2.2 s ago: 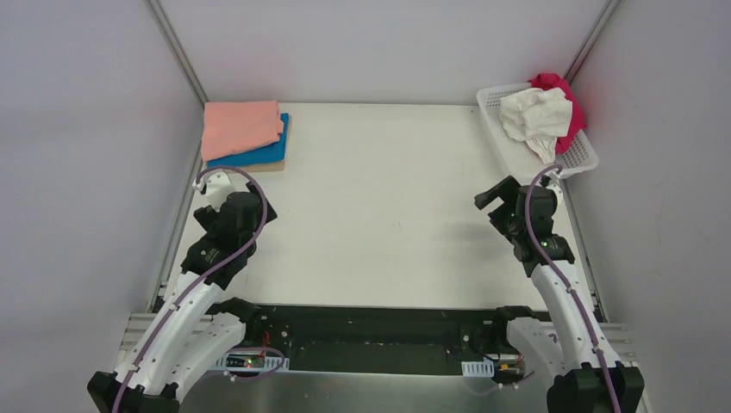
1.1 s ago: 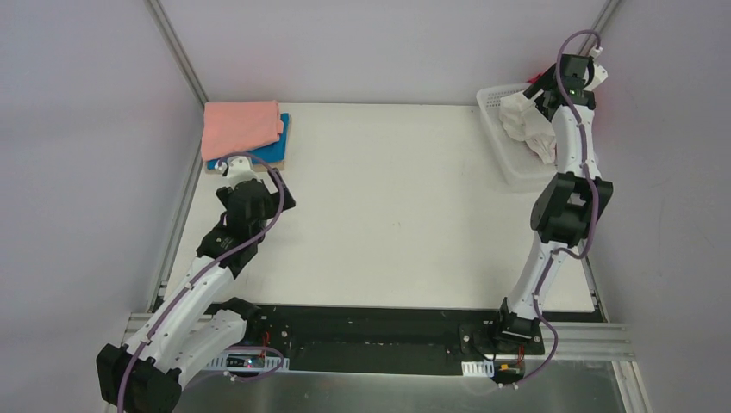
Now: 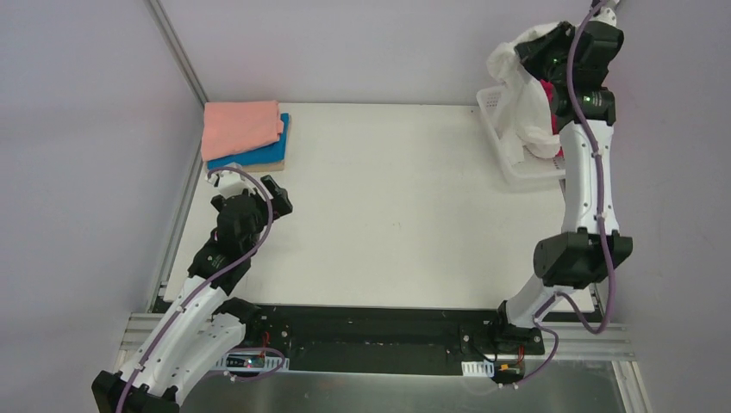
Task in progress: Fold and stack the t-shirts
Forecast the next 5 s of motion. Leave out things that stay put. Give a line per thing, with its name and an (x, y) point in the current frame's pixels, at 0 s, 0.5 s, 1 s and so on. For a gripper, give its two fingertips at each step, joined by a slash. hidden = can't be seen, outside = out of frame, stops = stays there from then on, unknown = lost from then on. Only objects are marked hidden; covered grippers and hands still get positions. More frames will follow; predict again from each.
white printed t-shirt: (528, 91) (449, 130) (381, 184) (392, 197) (392, 197) (392, 197) (392, 198) (392, 198) (387, 191) (373, 171) (363, 187)
crumpled red t-shirt: (546, 114) (529, 121) stops
robot's left gripper: (250, 201)/(283, 189) (248, 210)/(280, 196) (250, 222)/(281, 208) (260, 232)/(289, 215) (276, 182)/(302, 167) (287, 169)/(309, 160) (302, 168)/(303, 168) (300, 170)/(301, 170) (294, 155)/(294, 155) (277, 112)/(278, 112) (218, 104)/(219, 104)
robot's right gripper: (519, 48)/(519, 48) (406, 42)/(406, 42) (431, 134)/(434, 136) (472, 178)/(493, 202) (434, 180)/(464, 183) (426, 187)/(454, 190) (434, 198)/(462, 194) (435, 195)/(450, 191) (445, 182)/(445, 182) (470, 145)/(470, 145) (507, 173)/(508, 173)

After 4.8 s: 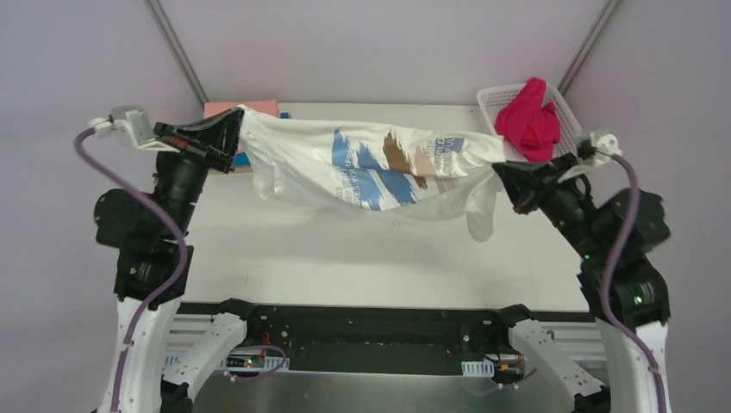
white printed t-shirt: (371, 167) (350, 220) (371, 226) (375, 226) (375, 226) (379, 202) (381, 190) stops
robot's left gripper: (239, 105)/(240, 105) (246, 96)/(247, 96) (266, 149)/(296, 141) (281, 178)/(313, 168) (293, 222)/(323, 212) (288, 193)/(315, 181) (299, 167)/(326, 157) (287, 204)/(319, 193) (283, 265)/(304, 254) (299, 259)/(300, 259) (298, 256)/(299, 256)
robot's right gripper: (495, 160)/(496, 160) (481, 179)/(482, 179) (435, 180)/(467, 184) (451, 196)/(479, 213) (447, 217)/(471, 237) (449, 182)/(473, 201) (455, 179)/(482, 194) (486, 194)/(511, 218) (485, 212)/(509, 236) (487, 212)/(511, 237) (487, 231)/(506, 252)

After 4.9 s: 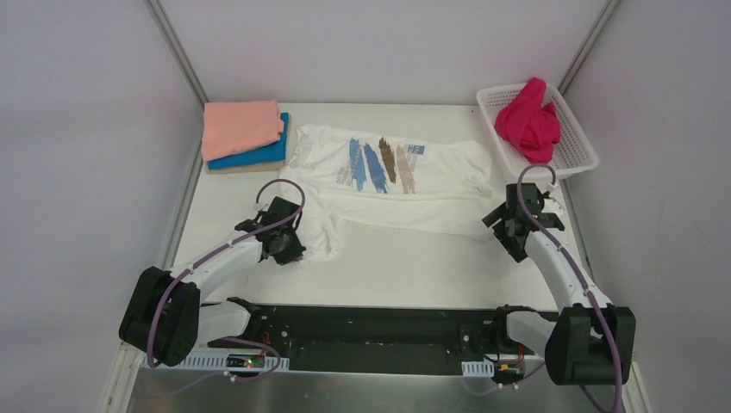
white printed t-shirt: (382, 188) (382, 188) (382, 188) (382, 186) (382, 174) (382, 167) (376, 180) (362, 227) (386, 248) (385, 235) (385, 233)
robot's left gripper: (299, 256)/(299, 256) (296, 256)/(297, 256) (295, 255)/(296, 255) (293, 254)/(293, 254) (288, 207)/(289, 206) (251, 129)/(251, 129) (159, 68)/(160, 68) (104, 61)/(106, 61) (283, 82)/(284, 82) (306, 129)/(307, 129) (310, 115)/(311, 115)
robot's right gripper: (490, 227)/(511, 251) (476, 237)/(491, 252) (478, 230)/(489, 241) (483, 229)/(483, 229) (477, 194)/(477, 194) (522, 133)/(522, 133) (601, 119)/(601, 119) (623, 145)/(623, 145) (526, 144)/(526, 144) (485, 170)/(485, 170) (482, 155)/(482, 155)

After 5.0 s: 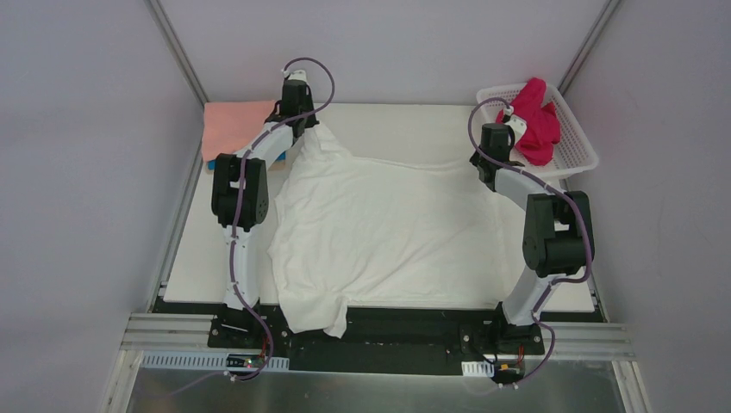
white printed t-shirt: (385, 233) (385, 235) (386, 240) (386, 244) (386, 246) (386, 246) (383, 243) (380, 232) (377, 220) (376, 207) (376, 206)
robot's left gripper: (310, 117)/(311, 117) (301, 141)/(302, 141) (295, 181)/(296, 181) (295, 217)/(296, 217) (276, 241)/(307, 226) (297, 190)/(327, 179) (288, 185)/(315, 172) (287, 174)/(312, 161) (290, 160)/(316, 148) (297, 145)/(322, 134) (297, 149)/(324, 139)
robot's right gripper: (482, 156)/(483, 156) (491, 158)/(491, 158) (494, 171)/(494, 171) (497, 176)/(497, 176) (485, 189)/(517, 203) (451, 173)/(480, 187) (450, 176)/(476, 189) (448, 166)/(474, 180) (447, 155)/(471, 169) (448, 146)/(472, 159) (441, 142)/(469, 154)

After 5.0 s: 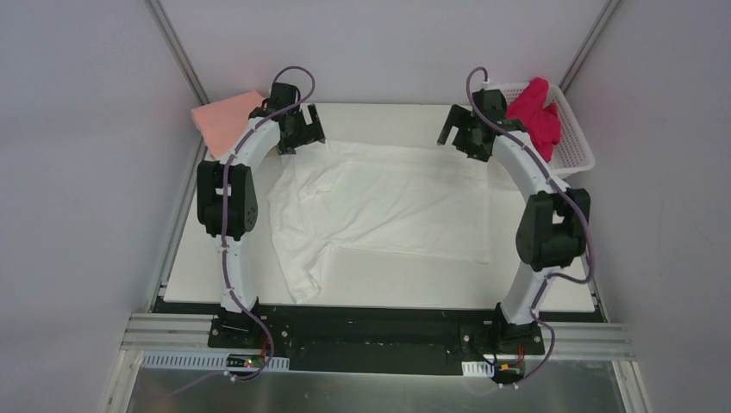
robot's left gripper: (297, 151)/(324, 141) (307, 229)/(338, 225) (302, 263)/(333, 255) (332, 272)/(362, 270) (355, 278)/(382, 284) (286, 287)/(319, 276) (281, 299)/(299, 290) (299, 298)/(300, 297) (305, 280)/(306, 280) (306, 267)/(307, 267) (308, 246)/(309, 246)
robot's right gripper: (441, 143)/(469, 155) (448, 208)/(475, 224) (452, 210)/(479, 227) (451, 210)/(478, 227) (450, 211)/(476, 228) (454, 207)/(480, 225) (456, 206)/(483, 224) (460, 206)/(487, 224) (483, 235)/(505, 262) (482, 253)/(490, 265) (484, 256)/(484, 256)

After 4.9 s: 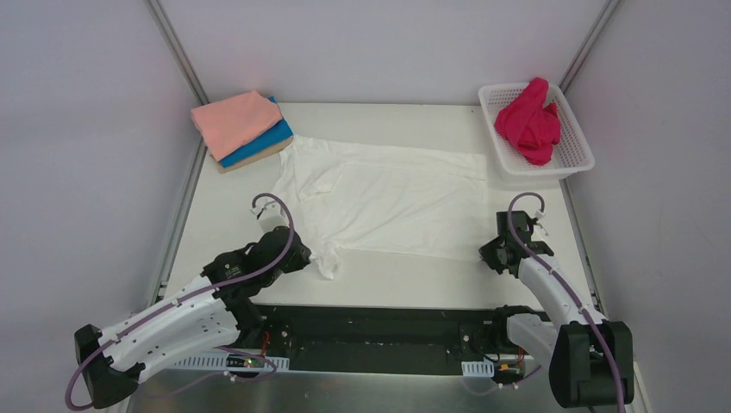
white printed t-shirt: (376, 203) (383, 195) (383, 187) (381, 183) (380, 179) (379, 178) (380, 179) (380, 179) (384, 184) (393, 205) (388, 209)
robot's left gripper: (307, 249)/(307, 249) (310, 202)/(311, 202) (306, 168)/(307, 167) (311, 139)/(311, 139) (312, 126)/(312, 126) (311, 126)/(312, 125) (292, 124)/(320, 120) (310, 145)/(337, 138) (325, 150)/(349, 141) (364, 134)/(385, 124) (392, 131)/(408, 117)
robot's right gripper: (484, 256)/(484, 257) (484, 229)/(484, 229) (487, 205)/(487, 205) (487, 199)/(487, 199) (487, 189)/(487, 189) (485, 185)/(485, 185) (473, 168)/(493, 189) (443, 176)/(468, 194) (436, 184)/(461, 199) (398, 242)/(426, 252) (343, 272)/(369, 267)

